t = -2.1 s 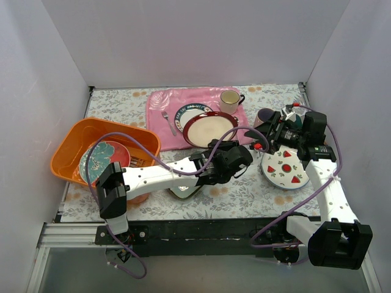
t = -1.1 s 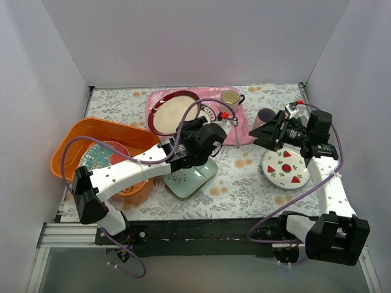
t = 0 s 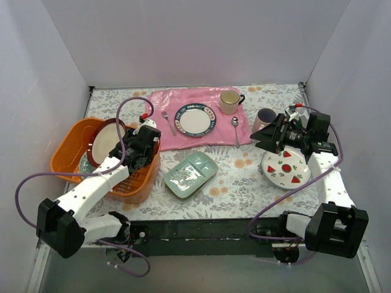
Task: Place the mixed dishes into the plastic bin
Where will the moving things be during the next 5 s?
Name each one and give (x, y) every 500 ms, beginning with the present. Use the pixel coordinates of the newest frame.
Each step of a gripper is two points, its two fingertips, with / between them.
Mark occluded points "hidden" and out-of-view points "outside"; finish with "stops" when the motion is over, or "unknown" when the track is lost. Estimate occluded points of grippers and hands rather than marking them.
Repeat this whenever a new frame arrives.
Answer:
cream plate with dark red rim: (108, 143) (103, 149) (104, 153) (106, 154) (107, 156) (107, 156) (107, 156) (107, 157) (109, 159) stops
robot's left gripper: (117, 145)/(121, 146) (111, 148)/(115, 150) (111, 152)/(115, 154) (112, 154)/(116, 156) (113, 156)/(116, 158) (113, 156)/(117, 157) (112, 155)/(117, 157) (109, 155)/(120, 161) (107, 155)/(126, 166) (113, 151)/(132, 162) (115, 144)/(137, 153)

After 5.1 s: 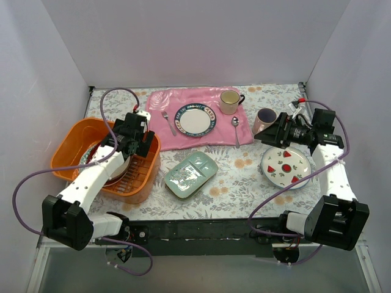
white watermelon-pattern plate: (286, 168) (286, 168) (286, 168) (286, 168) (286, 167) (284, 166) (278, 161) (267, 158) (262, 159) (261, 159) (258, 158)
robot's left gripper: (117, 142)/(139, 149) (122, 130)/(147, 132) (140, 124)/(161, 122) (146, 127)/(166, 123) (146, 127)/(166, 123) (148, 126)/(168, 127) (175, 132)/(191, 146) (204, 150)/(211, 173) (226, 150)/(229, 174) (241, 152)/(243, 176) (250, 157)/(250, 172)
robot's right gripper: (255, 135)/(262, 140) (266, 147)/(280, 139) (264, 179)/(272, 170) (265, 182)/(270, 175) (269, 180)/(270, 178) (271, 177)/(271, 177) (267, 172)/(267, 172) (261, 173)/(261, 173) stops

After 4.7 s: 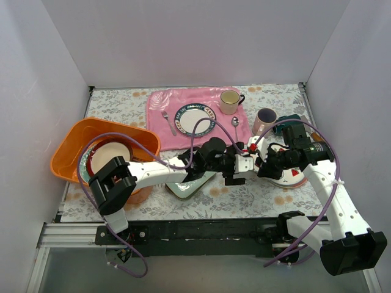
white watermelon-pattern plate: (260, 159) (257, 157) (253, 158) (248, 158) (245, 158) (242, 158) (239, 155) (233, 149) (220, 139) (202, 128) (180, 122)
robot's left gripper: (245, 157)/(246, 180) (251, 158)/(251, 170) (250, 163)/(250, 169) (247, 163)/(247, 168) (244, 166)/(244, 169) (243, 166)/(243, 169) (244, 158)/(244, 162) (240, 154)/(240, 158) (233, 137)/(234, 141) (217, 128)/(219, 132) (193, 118)/(195, 122)
robot's right gripper: (257, 174)/(257, 174) (259, 173)/(259, 173) (258, 168)/(258, 168) (257, 165)/(257, 165) (254, 160)/(254, 159) (253, 158)/(257, 152) (255, 156)/(264, 144) (259, 144)/(269, 134) stops

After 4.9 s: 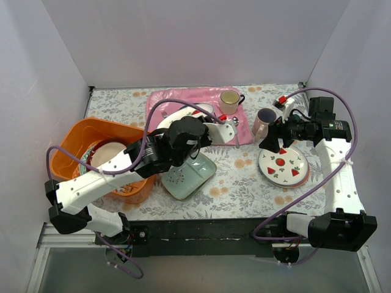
white watermelon-pattern plate: (185, 123) (156, 120) (140, 127) (125, 135) (113, 142) (108, 147) (107, 153) (107, 157) (106, 160) stops
robot's left gripper: (199, 122)/(201, 125) (170, 115)/(172, 118) (153, 122)/(155, 124) (136, 127)/(139, 129) (125, 132)/(128, 134) (119, 138)/(122, 140) (117, 141)/(120, 142) (120, 147)/(122, 148) (124, 152)/(126, 154) stops

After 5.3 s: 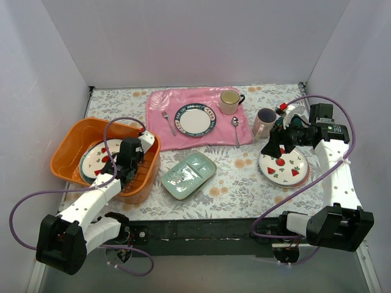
robot's left gripper: (125, 154)/(127, 156) (126, 155)/(128, 156) (126, 157)/(130, 159) (121, 154)/(131, 160) (126, 156)/(139, 163) (124, 142)/(147, 147) (127, 133)/(151, 133) (138, 125)/(159, 122) (149, 126)/(166, 123) (157, 128)/(173, 125) (165, 130)/(178, 127)
robot's right gripper: (261, 151)/(271, 142) (261, 152)/(271, 143) (262, 152)/(272, 143) (262, 151)/(272, 143) (263, 152)/(272, 143) (264, 153)/(274, 142) (263, 154)/(273, 141) (262, 156)/(272, 141) (263, 157)/(273, 143) (264, 162)/(274, 149) (266, 166)/(277, 155)

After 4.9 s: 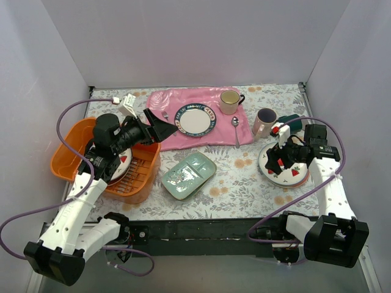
white watermelon-pattern plate: (283, 165) (283, 165) (283, 165) (283, 165) (283, 164) (271, 161) (263, 164) (260, 164) (254, 163) (245, 161) (238, 159)
robot's left gripper: (164, 130)/(178, 127) (177, 136)/(190, 133) (197, 149)/(215, 148) (197, 150)/(215, 150) (197, 149)/(215, 151) (210, 157)/(221, 178) (230, 161)/(233, 185) (245, 160)/(246, 182) (248, 175)/(248, 177) (245, 171)/(245, 173) (234, 164)/(235, 166)
robot's right gripper: (266, 166)/(277, 154) (268, 171)/(280, 160) (270, 176)/(280, 167) (267, 180)/(271, 175) (268, 176)/(268, 176) (264, 175)/(264, 175) (259, 181)/(259, 181) (256, 180)/(256, 180) (255, 174)/(255, 174) (253, 170)/(254, 165) (255, 156)/(259, 141)

